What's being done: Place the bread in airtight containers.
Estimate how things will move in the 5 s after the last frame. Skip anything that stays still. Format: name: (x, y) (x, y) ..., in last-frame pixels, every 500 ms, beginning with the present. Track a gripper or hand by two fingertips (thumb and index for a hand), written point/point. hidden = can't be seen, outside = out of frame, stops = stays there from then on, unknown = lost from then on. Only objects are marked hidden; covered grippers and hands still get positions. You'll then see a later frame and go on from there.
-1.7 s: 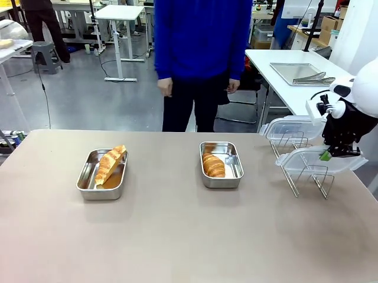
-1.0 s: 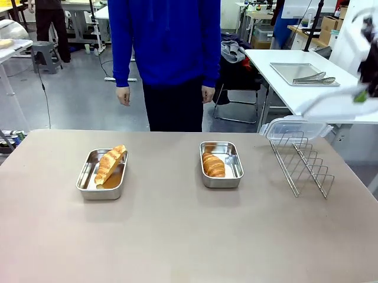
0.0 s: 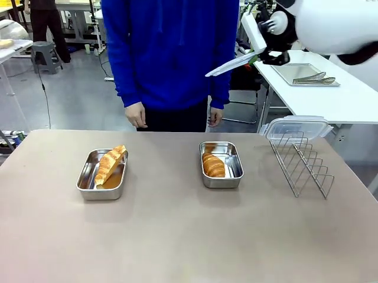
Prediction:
clear plastic lid: (234, 63) (234, 63) (234, 62) (234, 62) (233, 61) (218, 66) (200, 71) (157, 106) (115, 140) (107, 150) (107, 155)
human hand on the left: (145, 124)/(145, 127) (171, 97)/(175, 109) (196, 70)/(204, 91) (213, 57)/(222, 77) (217, 62)/(224, 71) (204, 69)/(210, 77) (188, 75)/(191, 86) (140, 108)/(138, 119) (92, 142)/(85, 151) (83, 152)/(75, 160) (83, 157)/(75, 163)
human hand on the right: (211, 124)/(210, 127) (230, 98)/(228, 104) (249, 72)/(245, 81) (258, 56)/(254, 66) (255, 53)/(252, 63) (242, 55)/(238, 67) (226, 57)/(220, 74) (181, 97)/(178, 114) (135, 137)/(136, 154) (126, 148)/(129, 163) (125, 152)/(132, 164)
robot's right gripper: (247, 56)/(249, 61) (243, 57)/(245, 61) (244, 57)/(246, 61) (244, 56)/(246, 61) (244, 56)/(246, 60) (243, 49)/(250, 65) (253, 32)/(258, 56) (306, 29)/(306, 54) (347, 80)/(349, 99) stops

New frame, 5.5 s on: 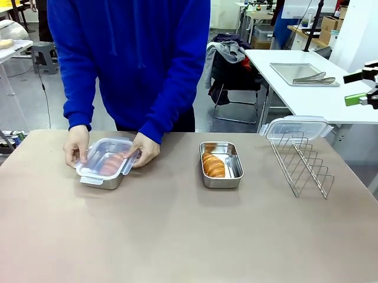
clear plastic lid: (296, 130) (296, 130) (296, 130) (296, 130) (296, 130) (296, 127) (306, 110) (308, 74) (271, 70) (246, 81) (245, 83)
human hand on the left: (84, 161)/(75, 166) (90, 154)/(79, 160) (89, 156)/(81, 160) (95, 162)/(87, 172) (101, 169)/(93, 183) (104, 167)/(93, 183) (108, 141)/(102, 152) (117, 127)/(114, 132) (133, 127)/(132, 131) (173, 102)/(170, 107) (206, 86)/(203, 91)
human hand on the right: (125, 156)/(134, 166) (125, 157)/(129, 165) (126, 156)/(127, 166) (116, 152)/(119, 160) (106, 147)/(112, 154) (109, 144)/(111, 152) (165, 125)/(166, 131) (200, 110)/(201, 114) (204, 113)/(203, 117) (234, 91)/(233, 99) (255, 72)/(254, 83)
robot's right gripper: (340, 81)/(342, 100) (309, 86)/(307, 106) (304, 104)/(307, 123) (298, 117)/(302, 129) (296, 119)/(299, 129) (298, 122)/(299, 125) (305, 113)/(306, 116) (332, 62)/(333, 67) (280, 61)/(282, 67) (262, 77)/(264, 82) (261, 76)/(263, 81)

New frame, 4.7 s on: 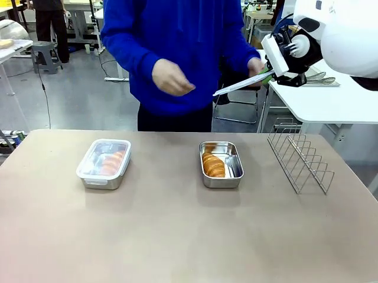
clear plastic lid: (245, 83) (245, 83) (245, 83) (246, 80) (231, 78) (224, 109) (221, 156) stops
human hand on the left: (194, 87)/(189, 91) (214, 85)/(213, 91) (233, 84)/(237, 91) (232, 82)/(236, 89) (219, 80)/(224, 88) (202, 105)/(203, 120) (203, 153)/(194, 167) (204, 156)/(198, 167) (204, 159)/(200, 168) (225, 167)/(222, 179) (202, 143)/(198, 152)
human hand on the right: (251, 74)/(250, 85) (257, 70)/(256, 81) (263, 67)/(262, 78) (262, 65)/(261, 78) (252, 63)/(247, 82) (240, 101)/(248, 112) (236, 152)/(249, 159) (237, 153)/(245, 159) (237, 154)/(242, 161) (224, 142)/(230, 150) (221, 130)/(224, 136)
robot's right gripper: (261, 76)/(263, 81) (261, 76)/(264, 81) (262, 76)/(264, 81) (260, 63)/(271, 89) (277, 44)/(286, 76) (336, 45)/(342, 71) outside outside outside stops

